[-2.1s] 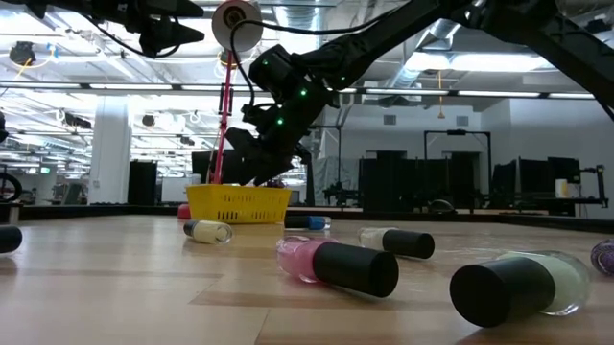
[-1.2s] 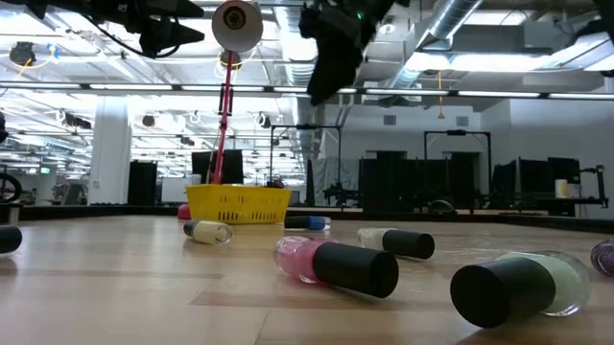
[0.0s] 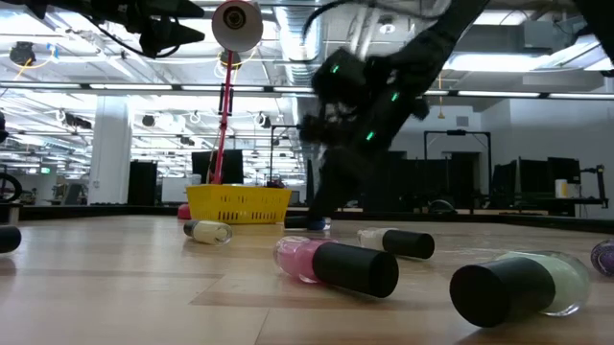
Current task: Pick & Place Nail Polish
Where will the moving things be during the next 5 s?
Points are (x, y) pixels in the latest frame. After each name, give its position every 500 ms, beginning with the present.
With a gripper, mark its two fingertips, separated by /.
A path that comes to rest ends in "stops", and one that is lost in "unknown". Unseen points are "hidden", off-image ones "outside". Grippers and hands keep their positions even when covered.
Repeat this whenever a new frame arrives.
blue nail polish bottle: (307, 223) (307, 223) (299, 211) (259, 135) (231, 166) (233, 180) (235, 185) hidden hidden hidden hidden
robot's right gripper: (302, 222)/(304, 220) (303, 231)/(304, 229) (295, 219)/(298, 219) (248, 130)/(254, 132) (225, 166)/(232, 168) (226, 189)/(233, 190) (228, 192)/(235, 192) (251, 132)/(259, 136) (378, 38)/(374, 56) outside/(498, 9) outside/(559, 134)

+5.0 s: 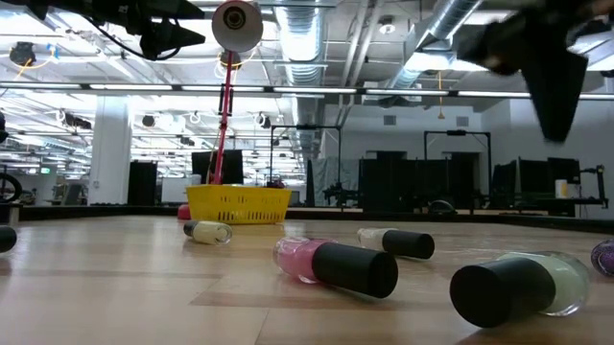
purple glitter nail polish bottle: (608, 258) (608, 258) (558, 236) (507, 214) (376, 149) (275, 132) (245, 167) (249, 180) (248, 184) hidden hidden
robot's left gripper: (204, 40)/(204, 18) (204, 40)/(204, 18) (204, 40)/(204, 18) (204, 40)/(204, 18) (204, 40)/(204, 18) (204, 42)/(204, 21) (203, 40)/(203, 18) (203, 40)/(203, 18) (203, 39)/(203, 18) (203, 40)/(203, 18) (202, 29)/(192, 3)
robot's right gripper: outside/(560, 144) outside outside (595, 259)/(580, 258) (384, 161)/(382, 162) (276, 136)/(278, 137) (249, 175)/(252, 175) (255, 190)/(258, 190) (252, 202)/(255, 202) (254, 203)/(259, 202) (260, 111)/(269, 118)

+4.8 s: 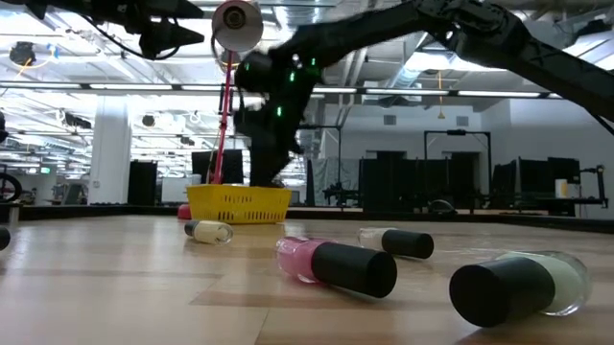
brown nail polish bottle: (3, 239) (3, 239) (3, 239) (3, 239) (3, 239) (3, 239) (18, 242) (132, 156) (223, 106) (232, 155) hidden
robot's left gripper: (204, 39)/(203, 17) (170, 60)/(136, 29) (60, 94)/outside (43, 153)/outside (43, 220)/outside (3, 257)/outside outside (162, 180)/(150, 179) (236, 77)/(236, 75) (227, 156)/(228, 156) (224, 190)/(224, 190)
robot's right gripper: (250, 188)/(259, 188) (308, 2)/(314, 16) outside outside outside outside outside outside outside outside outside

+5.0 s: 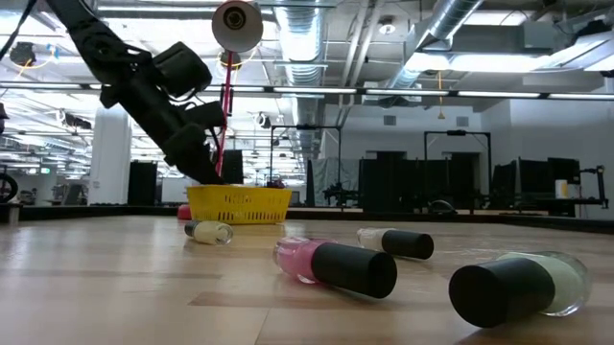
pale yellow nail polish bottle: (208, 232) (208, 232) (208, 232) (208, 232) (208, 232) (208, 232) (210, 232) (212, 232) (218, 214) (225, 185) (240, 132)
robot's left gripper: (224, 190)/(224, 190) (223, 191)/(224, 191) (240, 88)/(228, 79) (235, 135)/(202, 125) (219, 173)/(170, 165) (214, 215)/(163, 212) (209, 236)/(177, 237) (204, 236)/(193, 237) (203, 232)/(193, 232) (216, 189)/(208, 189) (228, 136)/(226, 137)
robot's right gripper: outside outside outside outside (480, 24)/(480, 25) (483, 69)/(483, 69) (488, 76)/(488, 76) (486, 85)/(486, 85) stops

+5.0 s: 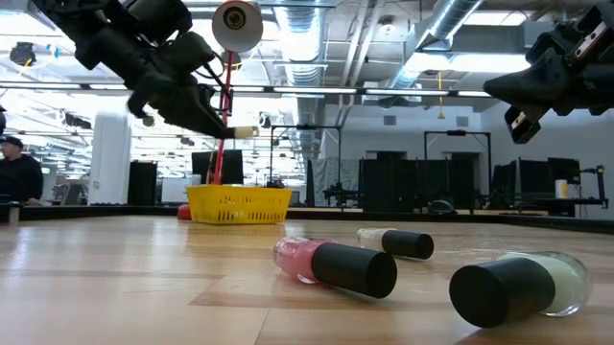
pale yellow nail polish bottle: (240, 132) (224, 162) hidden hidden hidden hidden hidden hidden hidden hidden hidden
pink nail polish bottle: (336, 266) (336, 266) (336, 266) (336, 266) (336, 266) (336, 266) (336, 266) (336, 266) (333, 260) (323, 267) (310, 260)
robot's left gripper: (228, 136)/(226, 137) (213, 162)/(213, 162) (208, 182)/(208, 182) (208, 182)/(208, 183) (229, 135)/(226, 136) (238, 70)/(210, 57) (295, 75)/(249, 55) (322, 119)/(238, 107) (323, 219)/(238, 227) (326, 262)/(264, 277) (309, 263)/(282, 268)

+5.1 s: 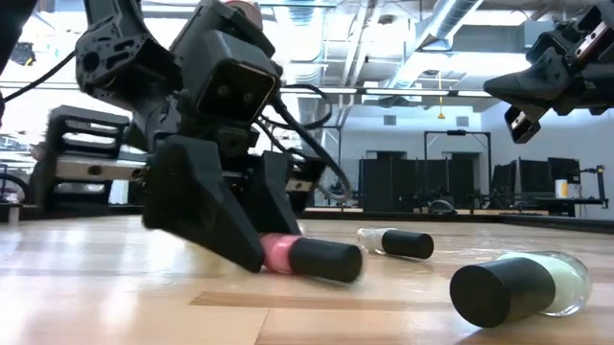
pink nail polish bottle: (308, 257) (297, 143) (262, 148) (247, 171) hidden hidden hidden hidden hidden hidden hidden
robot's left gripper: (300, 255)/(275, 259) (289, 137)/(283, 135) (253, 142)/(255, 142) (234, 168)/(236, 168) (227, 188)/(230, 190) (230, 184)/(236, 187) (227, 90)/(238, 77) (190, 9)/(191, 2) outside (167, 17)/(167, 17) (153, 51)/(153, 51)
robot's right gripper: (485, 89)/(485, 89) (485, 89)/(485, 89) (483, 92)/(483, 92) (482, 92)/(482, 92) (482, 92)/(482, 92) (482, 91)/(482, 91) (477, 69)/(477, 69) (425, 81)/(425, 81) (388, 153)/(388, 153) (403, 189)/(405, 190) (402, 172)/(427, 190)

